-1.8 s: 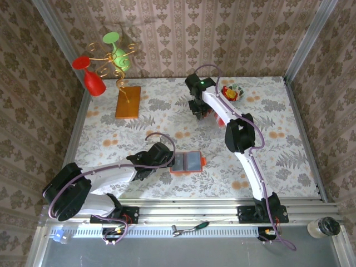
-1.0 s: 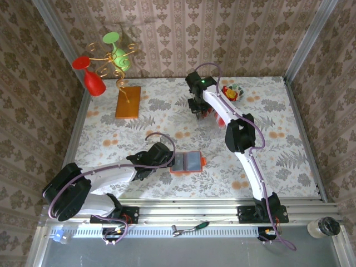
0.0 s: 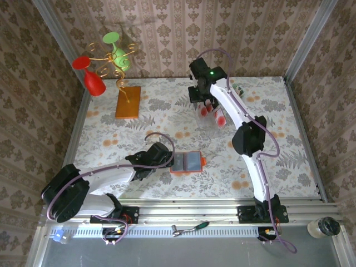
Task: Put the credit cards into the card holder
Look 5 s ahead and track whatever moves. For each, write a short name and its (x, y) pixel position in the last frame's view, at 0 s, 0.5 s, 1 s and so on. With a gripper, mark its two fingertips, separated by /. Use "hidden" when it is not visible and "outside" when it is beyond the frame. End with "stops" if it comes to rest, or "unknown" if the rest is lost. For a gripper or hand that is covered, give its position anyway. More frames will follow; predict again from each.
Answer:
black credit card: (195, 103) (186, 135) (184, 154) (183, 156) (183, 158) (182, 159) (182, 159) (183, 158) (185, 155) (187, 153) (186, 151)
robot's left gripper: (149, 156)/(169, 155) (147, 156)/(167, 156) (147, 158)/(166, 158) (150, 160)/(169, 161) (151, 160)/(170, 162) (151, 161)/(170, 162) (153, 158)/(173, 160) (153, 161)/(172, 163) stops
robot's right gripper: (195, 100)/(196, 100) (188, 131)/(189, 131) (188, 153)/(188, 153) (186, 157)/(187, 157) (187, 158)/(187, 158) (186, 158)/(186, 158) (186, 158)/(186, 158) (185, 158)/(186, 158) (188, 151)/(189, 151) stops

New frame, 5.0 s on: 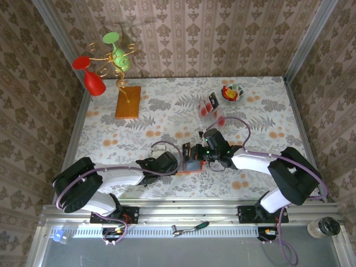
black credit card: (186, 151) (187, 154) (187, 156) (188, 157) (188, 158) (187, 159) stops
robot's right gripper: (190, 153)/(190, 153) (191, 155)/(191, 155) (191, 157)/(191, 157) (193, 159)/(193, 159) (192, 160)/(192, 160) (192, 160)/(192, 160) (192, 162)/(193, 162) stops

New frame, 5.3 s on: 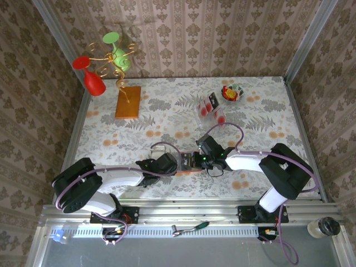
black credit card: (186, 161) (185, 161) (184, 161) (181, 161) (178, 161) (177, 161) stops
robot's left gripper: (152, 163)/(171, 163) (151, 163)/(171, 163) (151, 163)/(171, 163) (151, 163)/(170, 163) (143, 164)/(162, 162) stops
robot's right gripper: (191, 164)/(191, 164) (185, 162)/(190, 163) (188, 160)/(188, 160) (183, 161)/(184, 162) (181, 162)/(182, 162) (182, 159)/(182, 159) (180, 160)/(180, 160) (176, 160)/(176, 160) (178, 157)/(178, 157) (180, 161)/(180, 161) (180, 164)/(180, 164)

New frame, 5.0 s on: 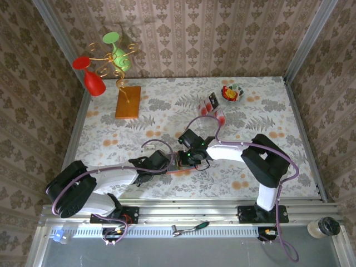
robot's left gripper: (141, 163)/(161, 162) (142, 163)/(161, 162) (140, 164)/(160, 163) (140, 164)/(160, 163) (139, 163)/(159, 162) (137, 157)/(156, 154) (143, 155)/(162, 153) (146, 155)/(165, 154) (153, 154)/(171, 153) (158, 152)/(176, 151) (162, 152)/(180, 150)
robot's right gripper: (180, 164)/(180, 164) (179, 163)/(180, 163) (179, 156)/(179, 156) (179, 158)/(179, 158) (178, 156)/(178, 156) (189, 150)/(198, 150) (192, 154)/(203, 153) (196, 156)/(200, 156) (202, 157)/(203, 157) (198, 156)/(206, 156) (198, 160)/(205, 159)

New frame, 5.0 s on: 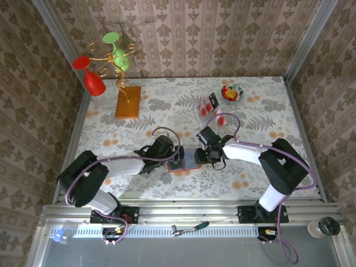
black credit card: (175, 161) (176, 161) (180, 162) (184, 162) (188, 161) (191, 160) hidden hidden hidden hidden hidden
orange card holder: (184, 160) (184, 160) (186, 161) (189, 161) (191, 161) (193, 161) stops
robot's left gripper: (162, 152)/(180, 150) (164, 152)/(182, 150) (169, 154)/(187, 151) (177, 150)/(193, 146) (184, 148)/(198, 144) (186, 148)/(200, 144) (199, 153)/(213, 149) (197, 152)/(211, 148) (174, 138)/(188, 133) (160, 150)/(178, 149) (169, 152)/(188, 155)
robot's right gripper: (198, 160)/(205, 159) (198, 160)/(205, 159) (198, 160)/(204, 160) (198, 160)/(204, 160) (199, 159)/(205, 159) (206, 154)/(213, 155) (217, 147)/(224, 149) (216, 151)/(222, 153) (193, 150)/(197, 150) (197, 156)/(199, 156) (198, 158)/(200, 158)

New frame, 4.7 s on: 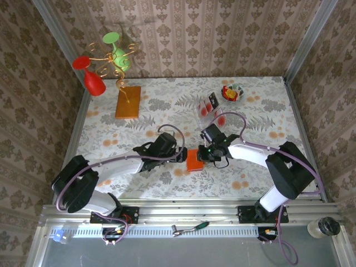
robot's left gripper: (165, 150)/(183, 151) (170, 154)/(189, 157) (173, 155)/(191, 159) stops
robot's right gripper: (199, 158)/(200, 158) (199, 158)/(200, 158) (199, 158)/(200, 158) (205, 150)/(209, 150) (201, 158)/(207, 158) (204, 157)/(206, 157) (204, 157)/(207, 157) (204, 157)/(204, 157) (200, 158)/(201, 158) stops

